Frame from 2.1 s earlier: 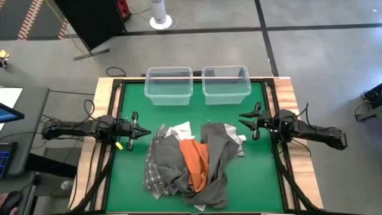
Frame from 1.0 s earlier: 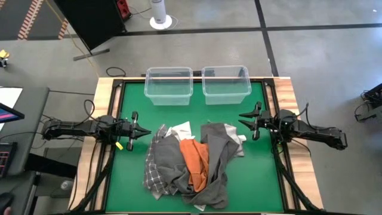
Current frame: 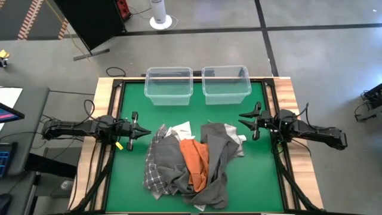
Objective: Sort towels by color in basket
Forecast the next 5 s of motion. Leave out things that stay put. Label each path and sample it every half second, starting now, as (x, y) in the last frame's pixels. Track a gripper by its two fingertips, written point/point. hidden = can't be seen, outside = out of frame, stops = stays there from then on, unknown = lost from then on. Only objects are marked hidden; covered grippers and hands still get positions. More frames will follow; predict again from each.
orange towel: (196, 163) (196, 163) (196, 163) (196, 163) (196, 163) (196, 163) (196, 163) (196, 163) (195, 163) (197, 147) (200, 130)
robot's left gripper: (151, 134)/(151, 134) (151, 134)/(151, 134) (151, 133)/(151, 133) (151, 129)/(151, 130) (149, 118)/(149, 118) (153, 112)/(153, 113) (160, 115)/(161, 122) stops
robot's right gripper: (238, 121)/(238, 116) (238, 121)/(238, 116) (238, 121)/(239, 116) (239, 119)/(239, 115) (238, 123)/(238, 118) (214, 135)/(214, 129) (203, 157)/(202, 146) (200, 158)/(201, 149) (202, 153)/(202, 153) (203, 138)/(203, 138) (210, 107)/(210, 107)

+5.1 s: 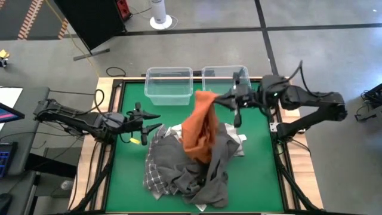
orange towel: (200, 127) (206, 98) (212, 69) (221, 64) (231, 66) (229, 69) (224, 73) (222, 76) (228, 77) (233, 80) (228, 82)
robot's right gripper: (212, 99)/(212, 99) (221, 61)/(221, 61) (222, 41)/(222, 41) (232, 37)/(233, 37) (248, 35)/(248, 35) (248, 36)/(249, 36) (227, 49)/(227, 49) (237, 56)/(238, 56) (251, 56)/(252, 56) (264, 64)/(264, 64) (244, 63)/(244, 63)

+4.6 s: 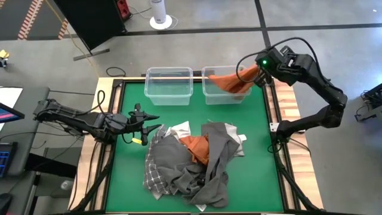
orange towel: (234, 81) (227, 82) (223, 87) (221, 89) stops
robot's right gripper: (264, 65)/(265, 65) (238, 64)/(239, 64) (225, 73)/(225, 73) (221, 81)/(221, 81) (218, 88)/(218, 88) (223, 86)/(223, 86) (222, 90)/(222, 90) (223, 94)/(223, 94) (220, 96)/(224, 96) (215, 86)/(223, 84) (211, 86)/(218, 80)

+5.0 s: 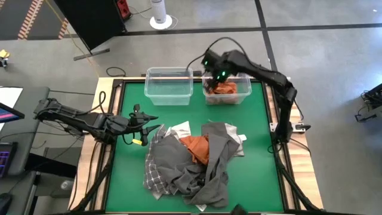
robot's right gripper: (211, 86)/(218, 80) (198, 119)/(200, 108) (187, 161)/(186, 148) (188, 152)/(192, 140) (195, 147)/(201, 138) (199, 143)/(200, 141) (204, 132)/(204, 132) (210, 108)/(210, 108) (213, 91)/(213, 91) (195, 134)/(197, 124) (193, 160)/(195, 149)

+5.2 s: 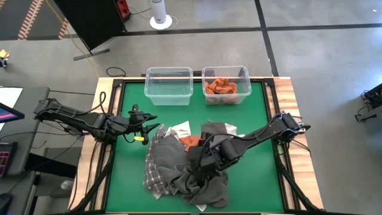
orange towel with tag: (197, 149) (196, 148) (201, 139) (215, 120) (223, 89) (229, 75) (232, 62) (230, 64) (228, 74) (225, 80) (224, 85)
robot's right gripper: (193, 159)/(195, 148) (197, 152)/(199, 146) (207, 134)/(207, 134) (223, 100)/(223, 100) (234, 59)/(234, 59) (238, 44)/(238, 44) (240, 30)/(240, 30) (238, 31)/(238, 31) (229, 43)/(230, 43) (220, 62)/(220, 61) (226, 74)/(226, 74)

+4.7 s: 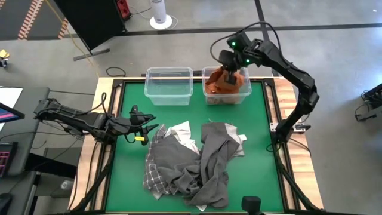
robot's left gripper: (157, 119)/(159, 125) (157, 119)/(159, 125) (157, 117)/(159, 123) (157, 116)/(159, 122) (156, 116)/(159, 122) (156, 116)/(159, 122) (156, 116)/(159, 122) (156, 116)/(158, 122) (156, 117)/(158, 122) (157, 117)/(159, 123) (168, 126)/(168, 132)
robot's right gripper: (221, 68)/(221, 68) (227, 79)/(227, 78) (225, 84)/(225, 84) (222, 93)/(222, 93) (220, 89)/(220, 89) (224, 92)/(224, 92) (225, 95)/(225, 95) (219, 92)/(225, 90) (220, 80)/(228, 76) (217, 89)/(221, 82) (208, 131)/(209, 120)

